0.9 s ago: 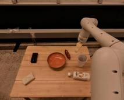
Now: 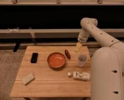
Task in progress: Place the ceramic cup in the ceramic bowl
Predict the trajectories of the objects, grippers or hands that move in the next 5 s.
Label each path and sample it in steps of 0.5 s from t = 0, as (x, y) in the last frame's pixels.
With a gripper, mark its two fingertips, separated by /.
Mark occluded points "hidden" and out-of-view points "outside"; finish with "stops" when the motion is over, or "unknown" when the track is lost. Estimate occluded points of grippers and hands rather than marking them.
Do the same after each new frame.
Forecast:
robot's right gripper: (75, 52)/(80, 45) (75, 52)/(80, 45) (75, 52)/(80, 45) (75, 52)/(80, 45) (77, 52)/(81, 45) (82, 51)/(85, 44) (84, 53)/(87, 46) (85, 55)/(88, 48) (84, 57)/(86, 50) (83, 59)/(85, 53) (83, 57)/(83, 55)

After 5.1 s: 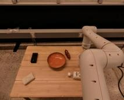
white cup: (83, 60) (82, 59) hidden hidden hidden hidden hidden hidden hidden (56, 57) (56, 57)
robot's right gripper: (83, 57)/(83, 55) (82, 54)/(82, 54) (78, 52)/(78, 51) (72, 52)/(72, 51) (66, 52)/(66, 52) (61, 54)/(60, 54) (59, 57)/(56, 53) (58, 56)/(53, 50) (58, 54)/(53, 48) (62, 50)/(57, 44) (63, 50)/(57, 44)

